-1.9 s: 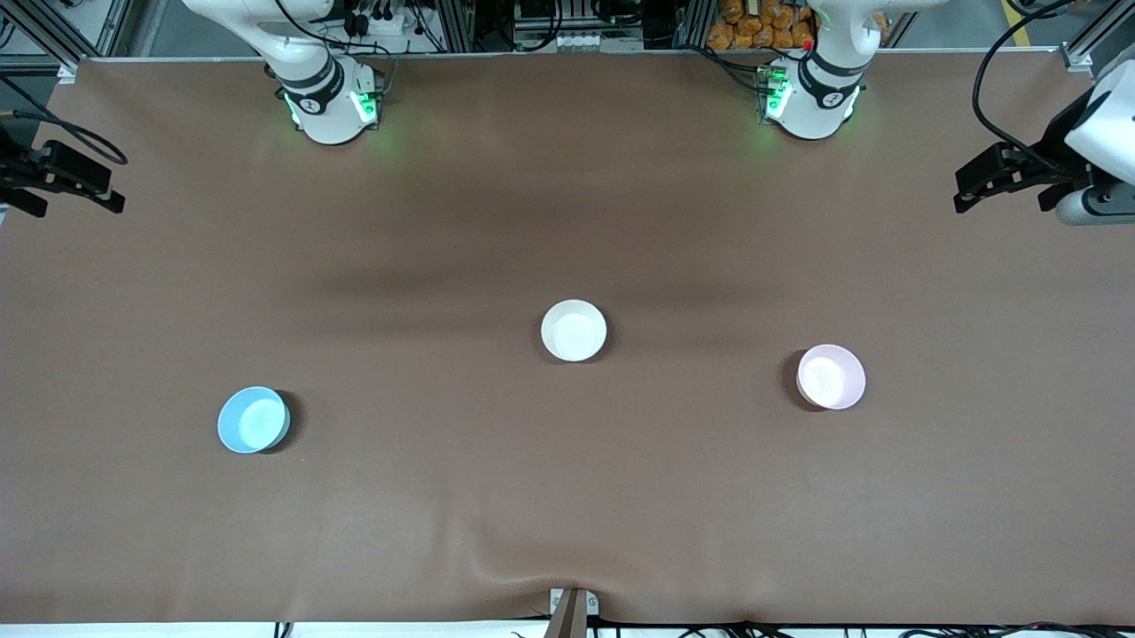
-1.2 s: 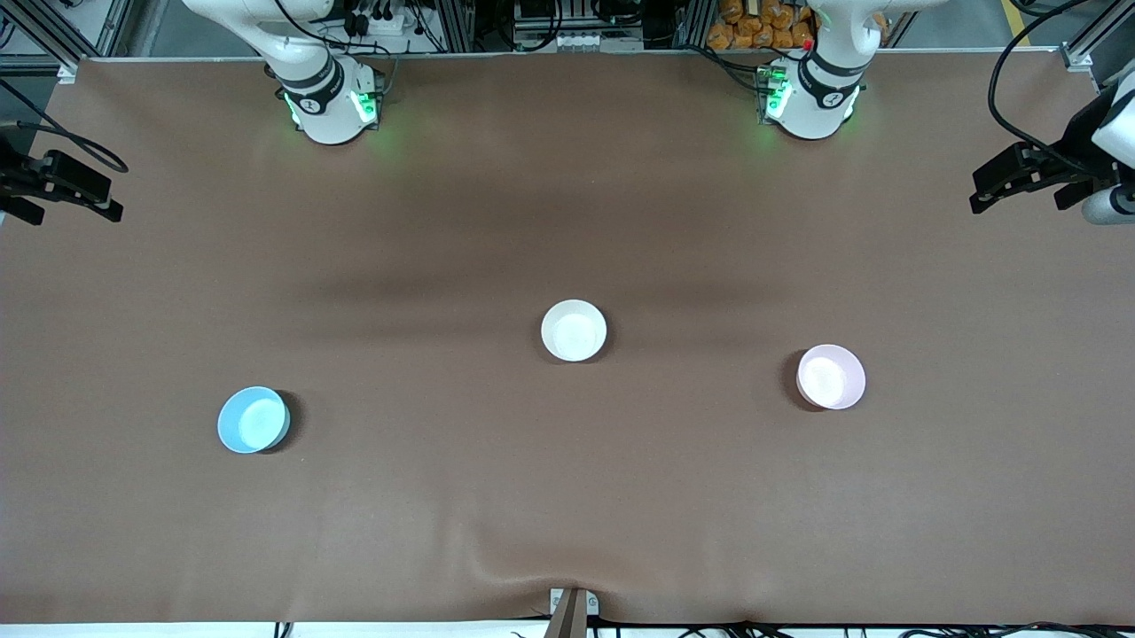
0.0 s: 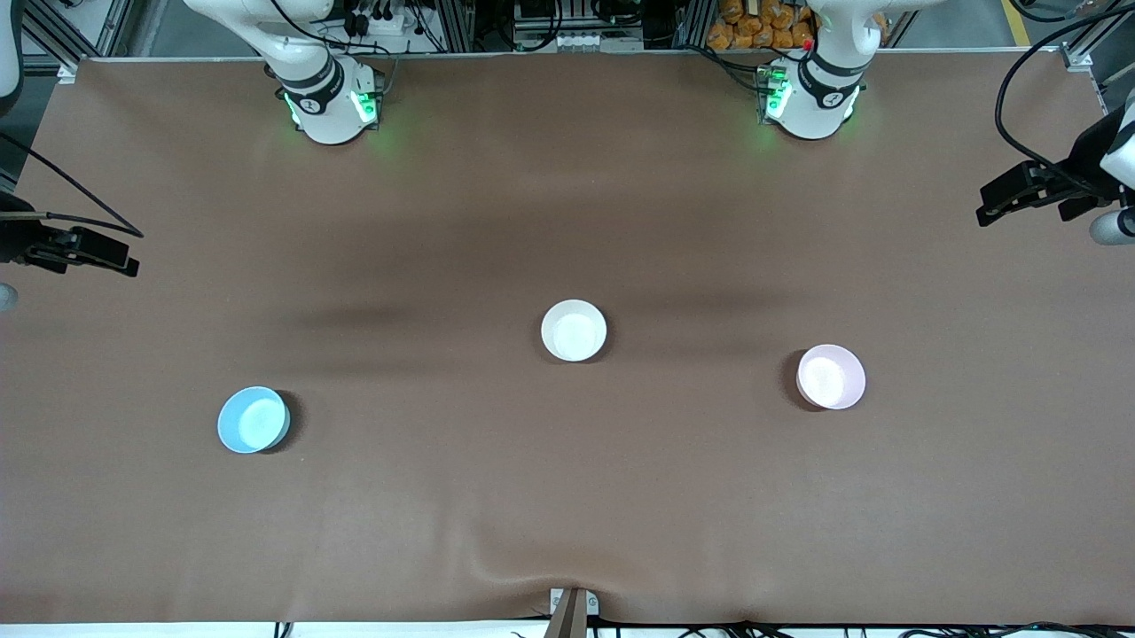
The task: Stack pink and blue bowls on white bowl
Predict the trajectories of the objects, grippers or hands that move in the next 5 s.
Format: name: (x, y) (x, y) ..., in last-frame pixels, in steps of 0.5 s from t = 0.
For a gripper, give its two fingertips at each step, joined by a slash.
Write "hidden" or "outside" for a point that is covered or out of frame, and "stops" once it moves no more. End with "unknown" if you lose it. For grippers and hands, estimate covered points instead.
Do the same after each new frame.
robot's left gripper: (983, 220)/(1057, 214) (982, 224)/(1056, 218) (978, 238)/(1049, 231) (957, 262)/(1023, 255) (941, 274)/(1005, 267) (935, 280)/(997, 274) (935, 279)/(996, 272) (938, 281)/(999, 273) (935, 282)/(997, 275) (915, 311)/(973, 305) (877, 356)/(928, 351)
robot's right gripper: (69, 267)/(134, 269) (75, 273)/(139, 276) (76, 274)/(141, 276) (78, 275)/(142, 278) (86, 290)/(149, 293) (102, 308)/(162, 312) (114, 335)/(171, 341) (133, 362)/(187, 369) (138, 363)/(191, 372) (142, 368)/(194, 377) (170, 394)/(218, 404)

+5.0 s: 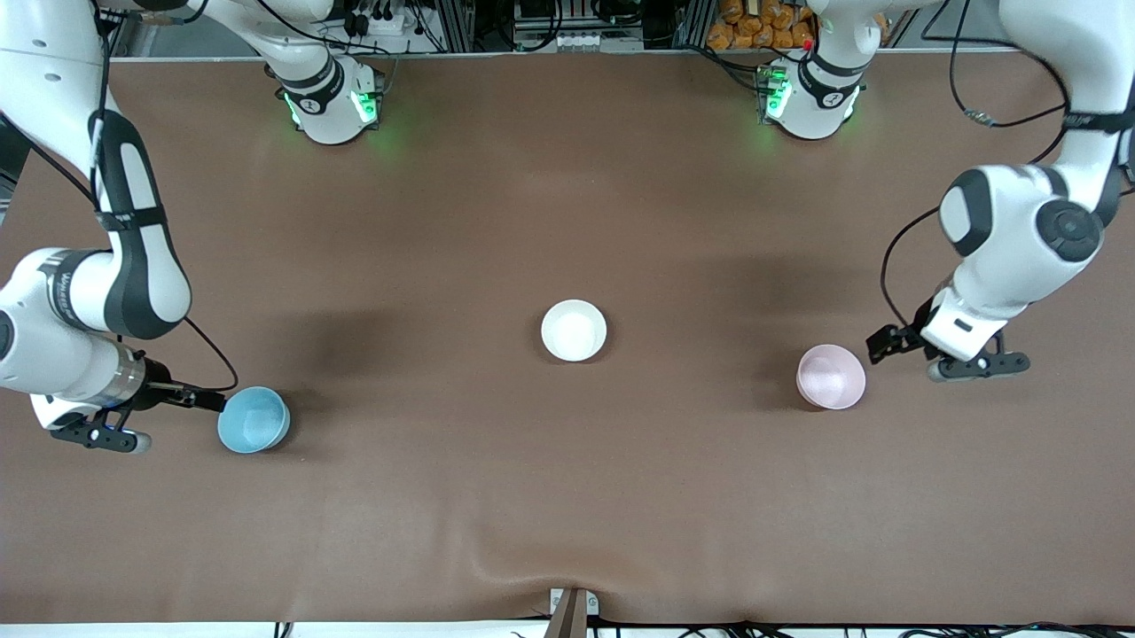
pink bowl: (830, 376) (830, 376) (830, 376) (821, 379) (741, 364) (636, 332) (603, 325) (587, 323) (573, 321) stops
blue bowl: (254, 420) (254, 420) (254, 420) (254, 420) (252, 422) (252, 422) (247, 418) (240, 414) (236, 408) (273, 392) (360, 372)
robot's left gripper: (875, 359)/(926, 354) (843, 386)/(888, 382) (841, 385)/(873, 383) (843, 384)/(844, 384) (770, 374)/(772, 374) (656, 339)/(657, 339) (605, 321)/(606, 322) (598, 322)/(599, 323) (597, 327)/(599, 327) (585, 332)/(606, 335) (622, 348)/(674, 349)
robot's right gripper: (171, 395)/(219, 405) (180, 397)/(225, 408) (198, 407)/(241, 418) (215, 410)/(239, 417) (227, 415)/(229, 416) (227, 415)/(229, 416) (227, 415)/(229, 416) (223, 415)/(225, 416) (207, 402)/(209, 402) (240, 386)/(242, 387) (329, 368)/(331, 369)

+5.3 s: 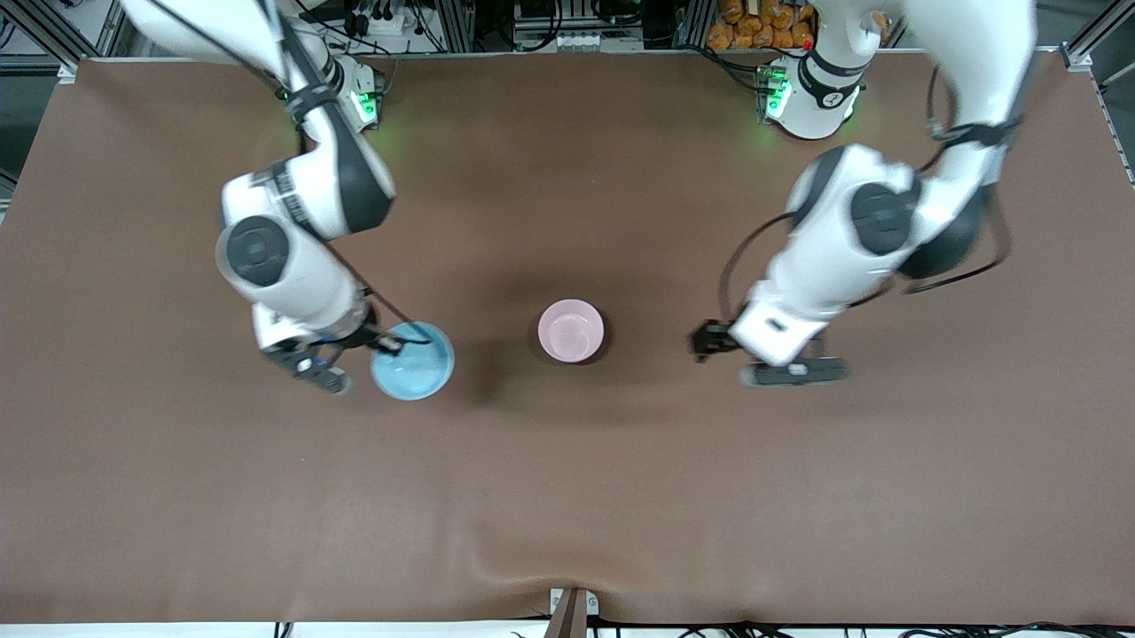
blue bowl: (411, 362) (510, 323) (557, 323) (563, 328) stops
robot's left gripper: (705, 356)/(760, 353) (853, 325)/(916, 319) (885, 264)/(954, 256) (896, 241)/(968, 232) (910, 243)/(980, 232) (910, 243)/(981, 233) (906, 242)/(975, 233) stops
robot's right gripper: (386, 345)/(388, 346) (485, 296)/(487, 297) (534, 311)/(535, 312) (544, 304)/(545, 305) (549, 307)/(550, 308) (542, 304)/(562, 322) (471, 322)/(508, 353) (316, 314)/(368, 337) (152, 278)/(212, 286) (81, 246)/(146, 246) (64, 233)/(133, 233)

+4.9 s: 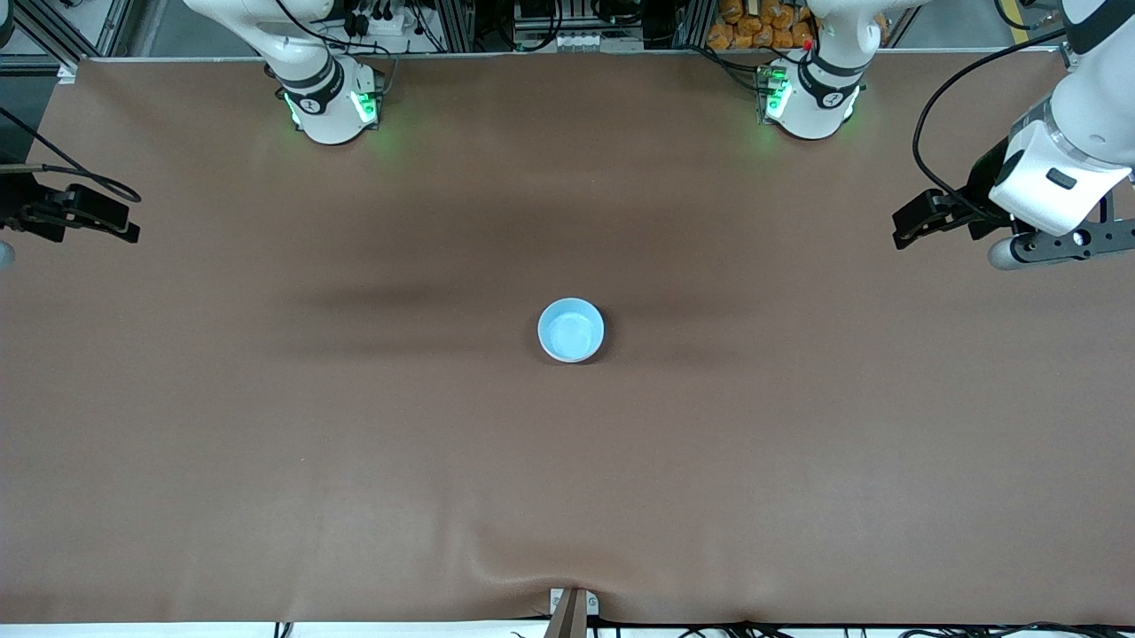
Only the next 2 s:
robot's left gripper: (900, 242)/(968, 233) (900, 242)/(968, 233) (908, 240)/(976, 229) (913, 214)/(984, 205) (939, 212)/(1013, 205)

